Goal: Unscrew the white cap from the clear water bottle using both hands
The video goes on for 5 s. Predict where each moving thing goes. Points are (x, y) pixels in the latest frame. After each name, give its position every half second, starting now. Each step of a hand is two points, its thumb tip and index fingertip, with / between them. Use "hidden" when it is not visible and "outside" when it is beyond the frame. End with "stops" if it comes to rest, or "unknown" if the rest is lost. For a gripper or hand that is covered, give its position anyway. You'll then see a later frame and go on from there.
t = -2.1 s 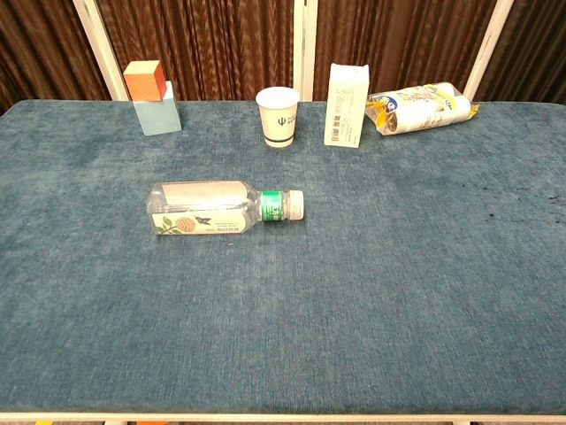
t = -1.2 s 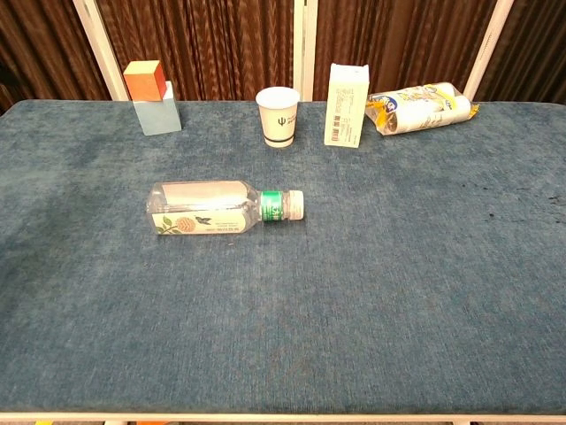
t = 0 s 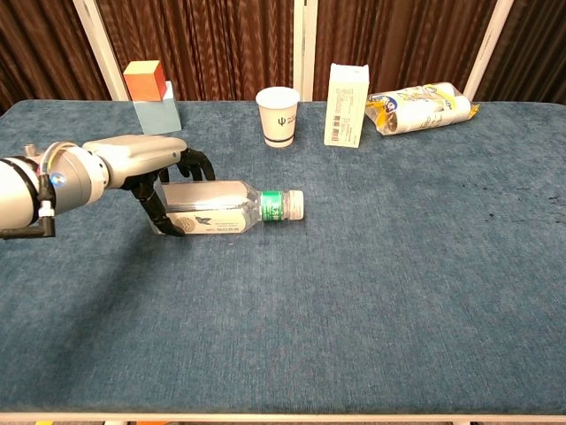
clear plastic bottle: (215, 207) (222, 205) (246, 183) (263, 163) (267, 154) (270, 152) (269, 154) (270, 150) (271, 153) (269, 155) (271, 150)
white bottle cap: (296, 205) (308, 198) (352, 157) (363, 116) (368, 98) (372, 97) (372, 101) (374, 96) (376, 100) (373, 100) (376, 96)
left hand: (183, 233)/(212, 182) (198, 228)/(219, 181) (212, 215)/(237, 152) (229, 202)/(247, 137) (237, 192)/(251, 127) (240, 190)/(255, 125) (239, 192)/(254, 127) (240, 188)/(254, 122) (241, 190)/(255, 125) (239, 190)/(253, 126) (240, 187)/(254, 120)
right hand: outside outside outside (462, 109)/(397, 58) (417, 107)/(367, 74) (400, 121)/(350, 79) (402, 119)/(353, 84) (411, 119)/(362, 79) (409, 117)/(358, 83) (404, 106)/(351, 73) (411, 120)/(363, 80)

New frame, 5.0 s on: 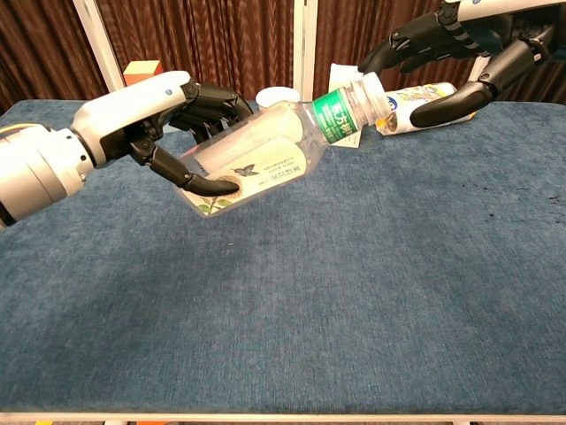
clear plastic bottle: (271, 150) (271, 151) (270, 142) (270, 132) (269, 131) (268, 130) (250, 150) (210, 189) (186, 207) stops
white bottle cap: (376, 96) (375, 97) (376, 81) (375, 64) (376, 60) (377, 56) (400, 54) (431, 95) (418, 174) (345, 212) (285, 211)
left hand: (240, 187)/(254, 120) (240, 188)/(254, 122) (241, 181)/(253, 114) (241, 172)/(252, 106) (241, 172)/(252, 104) (239, 171)/(249, 104) (221, 186)/(234, 122) (182, 214)/(206, 158) (141, 207)/(174, 149) (71, 169)/(101, 98) (5, 153)/(32, 77)
right hand: (411, 120)/(363, 80) (407, 110)/(356, 75) (404, 92)/(359, 58) (388, 89)/(347, 43) (378, 84)/(347, 50) (378, 77)/(357, 46) (401, 75)/(379, 47) (434, 113)/(411, 89) (424, 177)/(401, 159) (416, 188)/(389, 161) (445, 168)/(410, 118)

